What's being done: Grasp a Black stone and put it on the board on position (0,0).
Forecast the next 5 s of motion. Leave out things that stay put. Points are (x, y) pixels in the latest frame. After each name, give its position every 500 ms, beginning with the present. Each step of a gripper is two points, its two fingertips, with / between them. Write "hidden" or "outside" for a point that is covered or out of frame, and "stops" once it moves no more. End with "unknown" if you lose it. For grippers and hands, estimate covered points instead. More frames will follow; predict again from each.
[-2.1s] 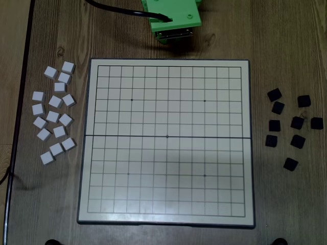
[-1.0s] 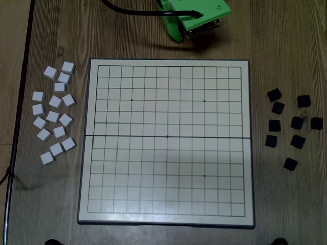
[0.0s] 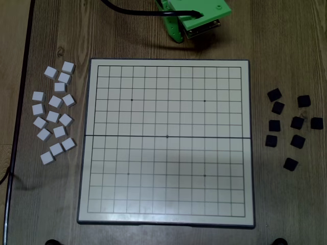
gripper: (189, 35)/(189, 35) (194, 28)/(194, 28) (208, 30)/(208, 30) (238, 28)/(238, 28) (270, 21)/(269, 21) (275, 41)/(275, 41) (275, 55)/(275, 55) (276, 65)/(276, 65) (275, 72)/(275, 72) (275, 73)/(270, 75) (277, 79)/(271, 82)

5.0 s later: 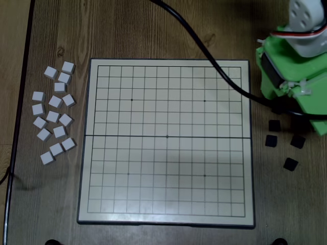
gripper: (277, 79)/(271, 82) (276, 78)/(270, 81) (274, 80)/(268, 82) (272, 81)/(267, 83) (269, 82)/(265, 84) (266, 85)/(265, 85) (271, 82)/(270, 83) (273, 77)/(272, 78) (220, 71)/(218, 71) (179, 81)/(178, 81) (175, 97)/(174, 97)

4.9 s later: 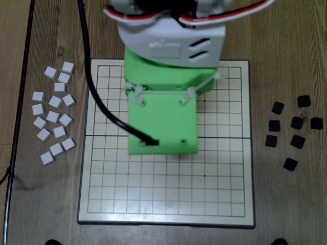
gripper: (177, 94)/(176, 94) (169, 111)/(168, 111) (169, 119)/(168, 119) (172, 120)/(171, 120) (175, 124)/(174, 124) (174, 123)/(173, 123) (174, 122)/(173, 122) (174, 121)/(173, 121) (173, 121)/(163, 121) (175, 112)/(165, 111) (180, 89)/(179, 89)

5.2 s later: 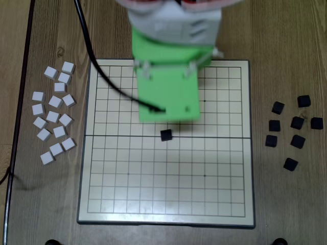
gripper: (180, 72)/(180, 72) (176, 35)/(176, 35) (177, 44)/(177, 44) (176, 38)/(176, 38) stops

